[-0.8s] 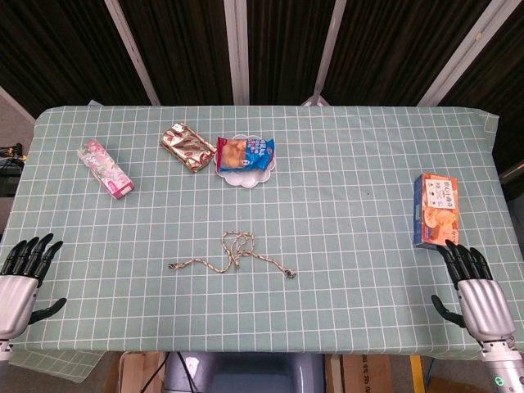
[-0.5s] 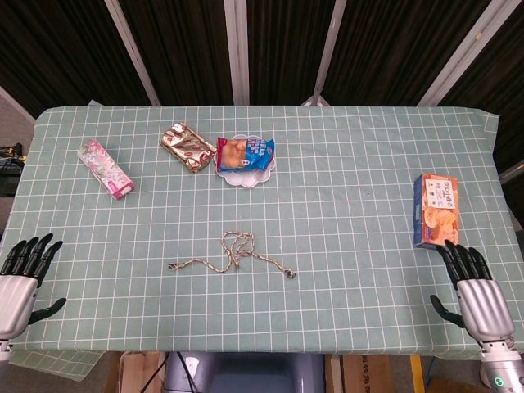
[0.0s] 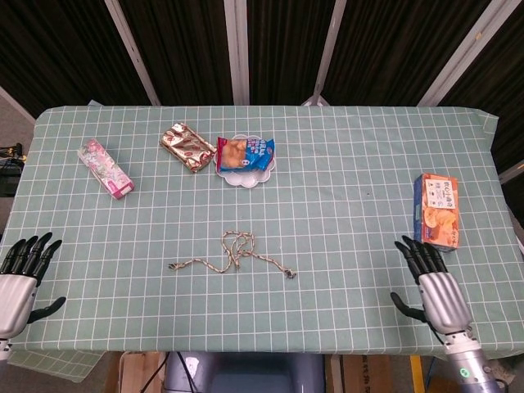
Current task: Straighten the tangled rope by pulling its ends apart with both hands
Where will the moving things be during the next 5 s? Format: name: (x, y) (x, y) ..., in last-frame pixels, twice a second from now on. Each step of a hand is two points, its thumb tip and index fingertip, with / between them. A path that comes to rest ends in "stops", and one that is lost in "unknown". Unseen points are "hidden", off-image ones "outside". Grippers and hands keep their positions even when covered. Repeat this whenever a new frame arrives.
beige braided rope: (233, 254) (233, 254) (233, 254) (233, 254) (233, 254) (233, 254) (235, 254) (238, 254) (243, 254) (246, 254) (247, 254)
left robot hand: (65, 298)/(61, 241) (65, 297)/(61, 239) (65, 296)/(61, 238) (65, 296)/(61, 238) (65, 296)/(61, 238) (65, 296)/(61, 237) (74, 296)/(71, 238) (106, 291)/(112, 255) (159, 272)/(163, 256) (185, 268)/(188, 256) (202, 267)/(205, 258)
right robot hand: (391, 293)/(395, 242) (316, 287)/(310, 262) (287, 283)/(284, 264) (282, 280)/(280, 265) (280, 276)/(280, 265) (282, 272)/(282, 266) (287, 269)/(287, 265) (294, 267)/(294, 264) (304, 264)/(304, 261) (308, 263)/(308, 260) (311, 262)/(311, 259)

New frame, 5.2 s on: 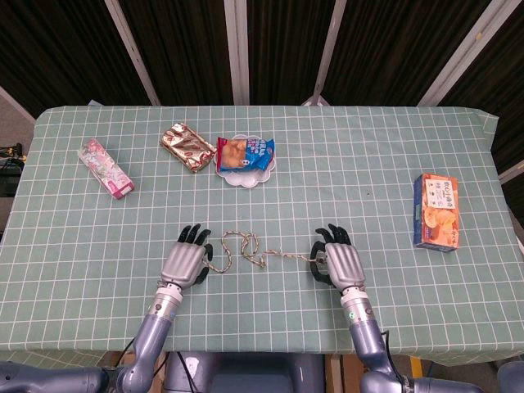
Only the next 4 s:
beige braided rope: (248, 255) (250, 255) (252, 252) (251, 248) (253, 255) (256, 255) (259, 254) (262, 250) (262, 250)
left robot hand: (207, 267)/(210, 260) (208, 265)/(208, 263) (195, 260)/(195, 257) (159, 251)/(159, 248) (121, 252)/(121, 249) (114, 257)/(114, 254) (113, 258)/(113, 255) (117, 265)/(120, 244) (97, 283)/(95, 227)
right robot hand: (313, 261)/(313, 259) (314, 261)/(314, 259) (318, 258)/(318, 255) (347, 247)/(347, 244) (378, 243)/(378, 241) (396, 244)/(396, 242) (403, 248)/(404, 245) (408, 255)/(416, 232) (410, 264)/(418, 219)

